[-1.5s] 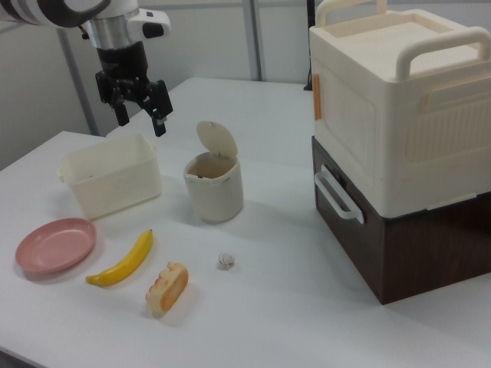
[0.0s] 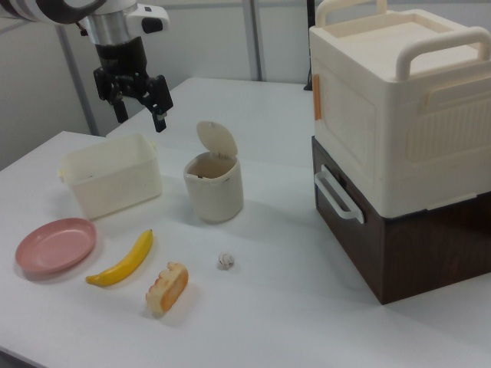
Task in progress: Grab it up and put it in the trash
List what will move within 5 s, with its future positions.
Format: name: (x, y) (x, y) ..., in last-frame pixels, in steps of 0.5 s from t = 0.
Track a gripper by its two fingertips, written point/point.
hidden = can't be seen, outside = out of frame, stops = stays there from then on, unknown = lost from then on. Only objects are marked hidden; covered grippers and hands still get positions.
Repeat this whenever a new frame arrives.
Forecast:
gripper: (160, 129)/(126, 121) (160, 129)/(125, 121) (154, 129)/(119, 122) (157, 132)/(122, 124) (168, 138)/(134, 131) (168, 144)/(134, 138) (182, 180)/(149, 172) (210, 219)/(178, 212) (240, 250)/(210, 244) (245, 265)/(215, 261) (246, 265)/(217, 264)

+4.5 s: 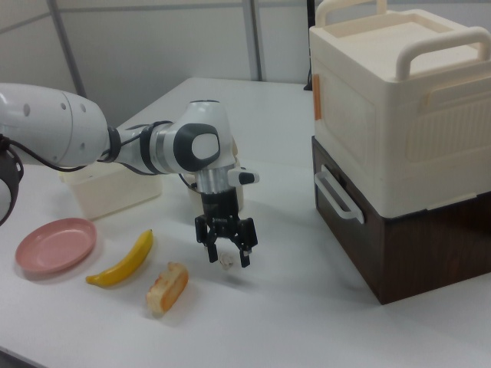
crumpled white paper ball: (226, 261) (226, 260) (226, 259) (226, 258) (218, 215) (211, 173) hidden hidden hidden hidden hidden
gripper: (245, 266)/(216, 261) (246, 265)/(217, 264) (239, 259)/(211, 258) (232, 262)/(223, 261) (231, 201)/(223, 200) (221, 159)/(215, 156) (211, 157)/(206, 154) (222, 160)/(207, 150) (226, 137)/(209, 124) (208, 119)/(190, 105) (162, 114)/(136, 102)

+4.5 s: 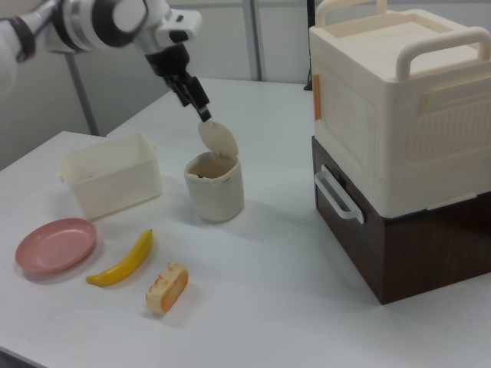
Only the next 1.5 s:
gripper: (207, 119)/(189, 105) (162, 115)/(135, 103) (174, 139)/(147, 126) (172, 137)/(142, 126)

